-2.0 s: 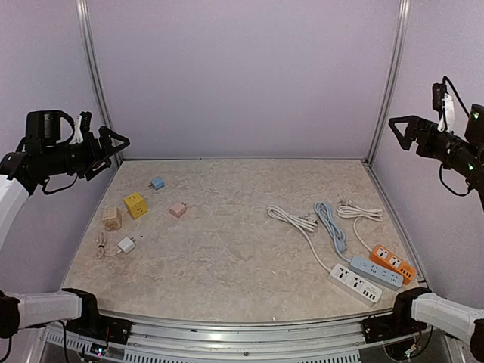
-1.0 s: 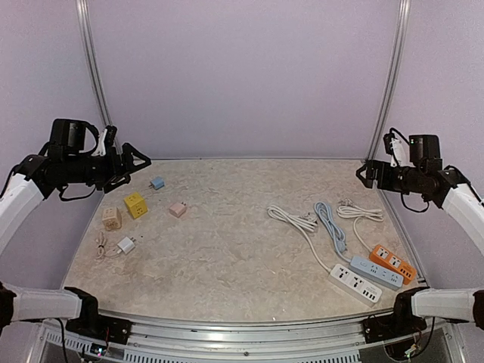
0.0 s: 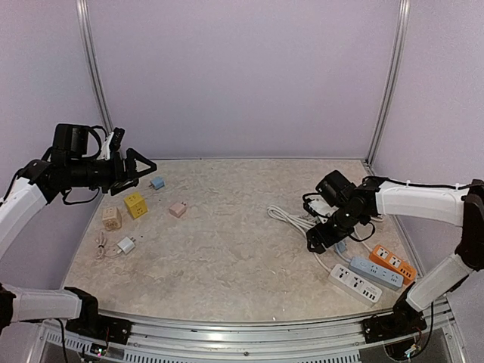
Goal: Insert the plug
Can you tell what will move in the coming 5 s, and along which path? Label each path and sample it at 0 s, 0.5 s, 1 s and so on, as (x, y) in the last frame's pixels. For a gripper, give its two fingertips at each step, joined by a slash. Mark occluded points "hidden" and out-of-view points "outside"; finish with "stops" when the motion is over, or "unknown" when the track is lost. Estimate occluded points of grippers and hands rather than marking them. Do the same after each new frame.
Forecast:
white power strip: (355, 284) (355, 284) (355, 284) (353, 288) (341, 284) (311, 263) (284, 244) (283, 243) (283, 243) hidden hidden
robot's right gripper: (309, 249)/(329, 236) (319, 265)/(337, 251) (324, 272)/(343, 259) (328, 277)/(342, 267) (324, 274)/(335, 266) (289, 248)/(300, 242) (261, 229)/(272, 223) (264, 238)/(285, 226) (279, 255)/(301, 241) (266, 270)/(286, 255) (231, 262)/(252, 248)

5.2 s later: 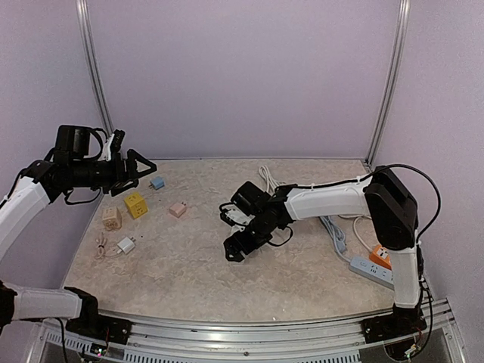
yellow cube plug adapter: (135, 205) (135, 205) (135, 205) (135, 205) (135, 205) (135, 205) (135, 205) (135, 206) (143, 203) (178, 189) (219, 192)
robot's left gripper: (139, 181)/(155, 168) (134, 181)/(152, 168) (120, 188)/(143, 174) (105, 187)/(125, 167) (114, 192)/(136, 174) (123, 205)/(146, 191) (121, 210)/(142, 198) (126, 213)/(144, 202) (137, 208)/(151, 200) (179, 173)/(189, 169) (221, 185)/(221, 202)
robot's right gripper: (227, 259)/(248, 245) (235, 256)/(256, 244) (227, 252)/(248, 239) (243, 224)/(265, 209) (254, 234)/(277, 218) (260, 232)/(283, 215) (260, 232)/(283, 215) (260, 232)/(283, 216) (259, 232)/(282, 216) (256, 237)/(274, 221) (260, 233)/(262, 209)

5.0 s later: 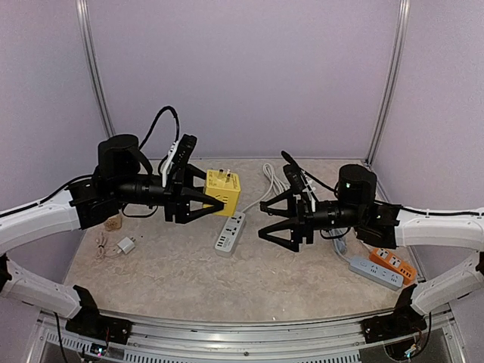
yellow cube plug adapter: (222, 193) (235, 202) (240, 208) (242, 206) (241, 196) (242, 193) (254, 199) (256, 197) (259, 199) (259, 197) (277, 180)
robot's left gripper: (222, 186)/(222, 204) (237, 200)/(236, 218) (241, 205)/(240, 223) (243, 203)/(244, 219) (235, 179)/(240, 173) (240, 202)/(248, 184) (250, 208)/(258, 188) (254, 205)/(261, 185) (257, 207)/(264, 186) (255, 212)/(265, 184) (233, 177)/(241, 151)
robot's right gripper: (260, 233)/(262, 208) (261, 223)/(261, 194) (256, 221)/(254, 195) (252, 221)/(251, 194) (275, 227)/(290, 182) (264, 223)/(278, 186) (255, 222)/(267, 189) (256, 216)/(268, 189) (257, 210)/(267, 189) (257, 212)/(267, 191) (272, 195)/(288, 172)

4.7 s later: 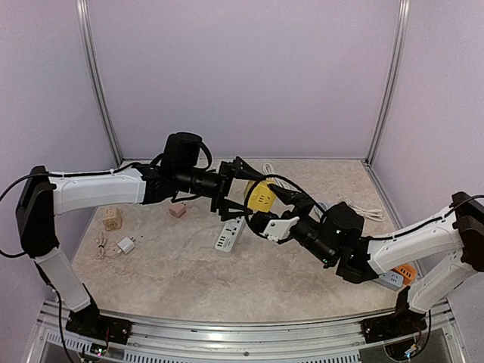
yellow cube plug adapter: (260, 195) (287, 171) (299, 183) (301, 190) (288, 196) (285, 199) (283, 213) (283, 216) stops
robot's left gripper: (252, 211)/(264, 179) (223, 162)/(228, 149) (246, 175)/(238, 199) (274, 188)/(267, 224) (278, 191)/(274, 222) (278, 193)/(277, 215) (274, 207)/(273, 228) (273, 211)/(272, 232) stops
robot's right gripper: (259, 208)/(270, 187) (285, 187)/(303, 163) (310, 200)/(316, 175) (313, 206)/(311, 182) (300, 211)/(296, 189) (298, 212)/(295, 190) (301, 210)/(300, 172) (277, 223)/(278, 187) (282, 228)/(278, 199) (282, 231)/(277, 203) (279, 229)/(276, 208)

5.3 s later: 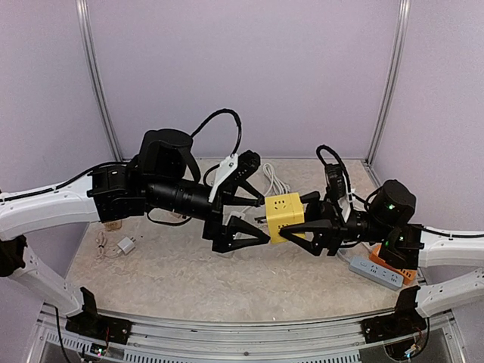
white power strip: (230, 233) (230, 233) (230, 233) (230, 233) (236, 233) (248, 236) (261, 241) (257, 241) (253, 241) (250, 241) (248, 243)
yellow cube plug adapter: (285, 217) (297, 200) (304, 193) (308, 194) (311, 193) (310, 193) (307, 197) (304, 196) (287, 193) (269, 204) (260, 213)
robot's left gripper: (266, 202)/(269, 239) (211, 188)/(239, 196) (201, 225)/(231, 226) (214, 233)/(241, 236) (226, 236)/(244, 241) (242, 236)/(254, 241) (254, 241)/(269, 251) (241, 243)/(265, 258) (227, 249)/(251, 263) (227, 242)/(250, 254) (225, 244)/(248, 258)
robot's right gripper: (282, 228)/(279, 207) (289, 207)/(295, 192) (295, 196)/(308, 185) (299, 199)/(313, 190) (302, 196)/(317, 188) (303, 198)/(318, 190) (297, 202)/(314, 197) (299, 199)/(316, 194) (278, 199)/(295, 194) (262, 207)/(277, 201) (254, 214)/(267, 208)

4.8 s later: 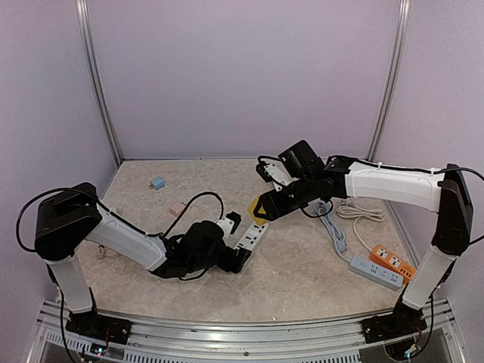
yellow cube plug adapter: (262, 209) (258, 217) (257, 221) (255, 221) (254, 224) (253, 227) (251, 230) (250, 232) stops
robot's right gripper: (257, 212)/(271, 206) (252, 221)/(265, 214) (252, 225)/(265, 218) (250, 224)/(262, 216) (249, 228)/(260, 218) (247, 235)/(256, 224) (246, 237)/(256, 225) (246, 239)/(256, 227) (245, 240)/(255, 227) stops

